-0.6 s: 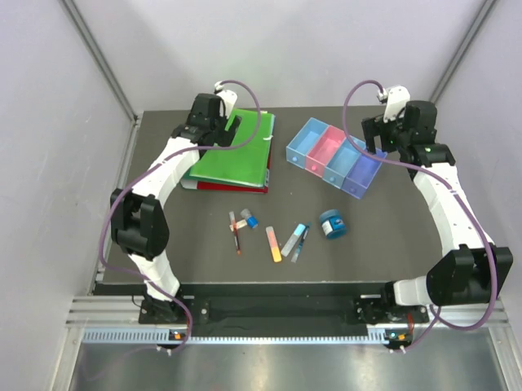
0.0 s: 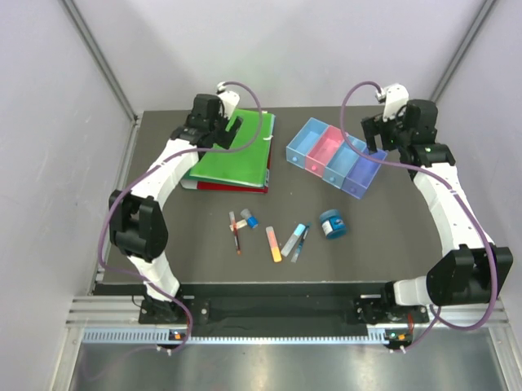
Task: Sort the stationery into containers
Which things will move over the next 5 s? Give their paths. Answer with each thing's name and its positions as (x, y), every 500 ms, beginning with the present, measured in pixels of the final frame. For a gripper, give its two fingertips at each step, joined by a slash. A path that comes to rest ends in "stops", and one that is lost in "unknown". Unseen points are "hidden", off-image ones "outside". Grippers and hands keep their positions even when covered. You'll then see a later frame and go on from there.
stack of green and red folders: (231, 151) (224, 150) (217, 149) (211, 148) (204, 147) (197, 145) (190, 144) (184, 143) (177, 142) (170, 141) (164, 141)
robot's left gripper: (202, 123)/(226, 136) (239, 117)/(252, 140) (264, 130)/(265, 155) (278, 135)/(276, 159) (278, 143)/(273, 166) (281, 135)/(273, 158) (277, 134)/(266, 154) (263, 136)/(251, 155) (240, 132)/(229, 152) (226, 126)/(217, 147) (209, 124)/(202, 145)
robot's right gripper: (368, 138)/(398, 126) (371, 134)/(402, 121) (375, 135)/(406, 120) (377, 135)/(409, 120) (378, 135)/(409, 120) (378, 135)/(409, 120) (379, 134)/(410, 120) (379, 131)/(411, 117) stops

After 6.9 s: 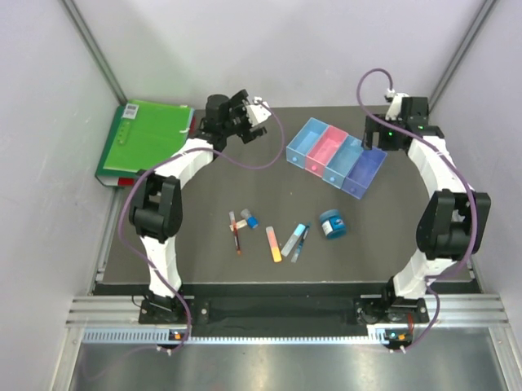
blue, pink and purple organizer: (336, 157) (336, 157) (336, 157) (336, 157) (335, 157) (328, 156) (320, 156) (310, 158) (301, 157) (292, 157) (290, 157)
robot's left gripper: (247, 103)/(260, 127) (262, 94)/(277, 118) (259, 100)/(274, 122) (248, 89)/(266, 112) (243, 87)/(261, 109) (240, 87)/(260, 108) (239, 87)/(258, 108) (226, 83)/(248, 101) (212, 104)/(235, 119) (207, 99)/(231, 113) (207, 105)/(231, 119)
robot's right gripper: (362, 145)/(389, 145) (358, 146)/(381, 149) (349, 156)/(369, 159) (341, 165)/(358, 166) (345, 164)/(355, 165) (342, 163)/(351, 162) (336, 160)/(344, 157) (325, 161)/(333, 156) (316, 159)/(324, 154) (306, 159)/(314, 154) (302, 158)/(311, 152)

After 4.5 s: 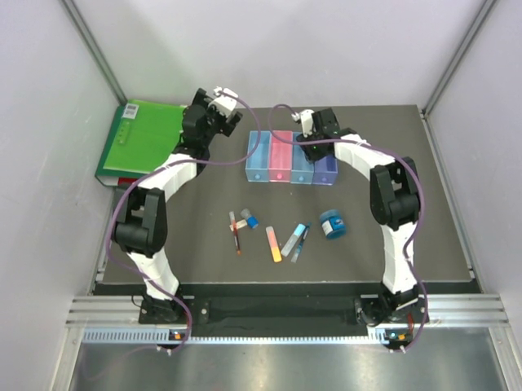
blue jar: (333, 224) (333, 224) (333, 224) (333, 224) (333, 224) (333, 224) (333, 224) (333, 224) (333, 224) (331, 221) (331, 207)
robot's left gripper: (207, 99)/(231, 113) (207, 105)/(231, 119) (205, 111)/(229, 126) (209, 130)/(230, 150) (216, 141)/(235, 162) (218, 137)/(236, 159) (225, 130)/(242, 153) (228, 128)/(244, 152) (227, 129)/(244, 152) (226, 127)/(242, 150) (234, 126)/(252, 147)
robot's right gripper: (306, 159)/(314, 154) (302, 158)/(311, 152) (300, 138)/(322, 123) (321, 168)/(342, 147) (334, 219)/(352, 199) (329, 229)/(348, 211) (325, 227)/(348, 216) (327, 230)/(350, 220) (324, 236)/(345, 226) (327, 235)/(341, 228) (325, 219)/(339, 210)

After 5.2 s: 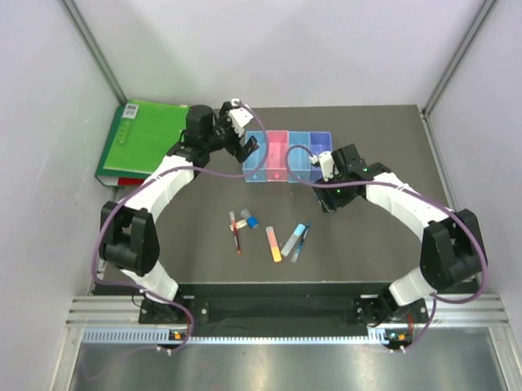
blue jar: (330, 200) hidden (340, 145) (331, 142) (321, 138) (320, 132) (319, 133) stops
robot's left gripper: (243, 124)/(259, 146) (264, 116)/(273, 139) (278, 123)/(282, 141) (293, 117)/(294, 134) (299, 121)/(300, 140) (309, 123)/(309, 143) (312, 121)/(311, 141) (314, 126)/(313, 142) stops
robot's right gripper: (326, 209)/(340, 199) (343, 196)/(357, 183) (345, 164)/(357, 149) (329, 148)/(339, 133) (325, 148)/(334, 133) (323, 141)/(333, 126) (322, 142)/(332, 127) (322, 142)/(332, 127) (322, 142)/(332, 127) (321, 141)/(332, 124) (316, 141)/(332, 119)

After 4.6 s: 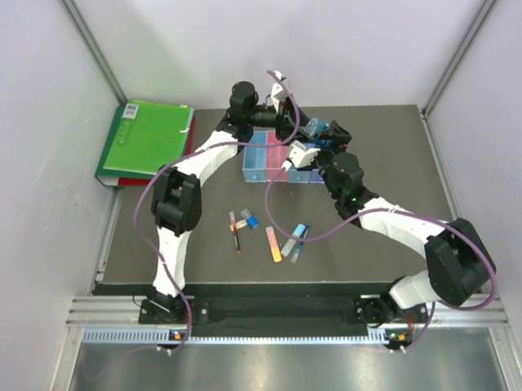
blue jar: (318, 130) (315, 131) (306, 129) (299, 129) (270, 129) (255, 132) (255, 139) (255, 143) stops
robot's left gripper: (314, 125)/(314, 139) (312, 126)/(312, 140) (296, 124)/(299, 137) (291, 123)/(295, 136) (261, 126)/(268, 139) (244, 119)/(251, 133) (246, 135)/(252, 149) (249, 138)/(254, 153) (250, 136)/(255, 152) stops
robot's right gripper: (318, 142)/(332, 121) (316, 142)/(332, 119) (315, 144)/(331, 121) (316, 147)/(332, 123) (324, 145)/(343, 123) (327, 145)/(347, 122) (328, 144)/(348, 121) stops

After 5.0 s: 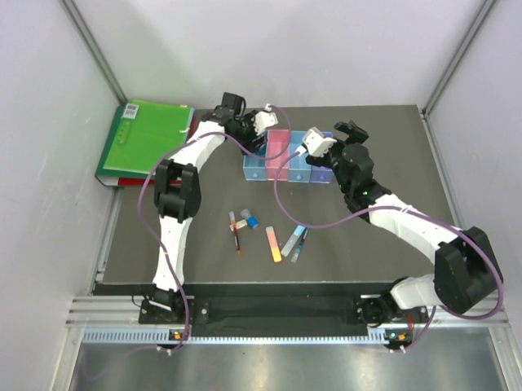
robot's left gripper: (254, 135)/(259, 151) (254, 135)/(260, 152) (254, 130)/(262, 150) (253, 130)/(261, 150) (256, 133)/(263, 153) (253, 141)/(258, 162) (242, 160)/(246, 182) (238, 176)/(240, 196) (232, 202)/(233, 219) (230, 204)/(229, 217) (231, 204)/(228, 217)
robot's right gripper: (330, 143)/(351, 121) (330, 143)/(350, 121) (330, 143)/(350, 121) (329, 141)/(349, 119) (329, 140)/(349, 118) (329, 140)/(350, 118) (321, 163)/(340, 139) (323, 188)/(338, 162) (324, 185)/(339, 159) stops

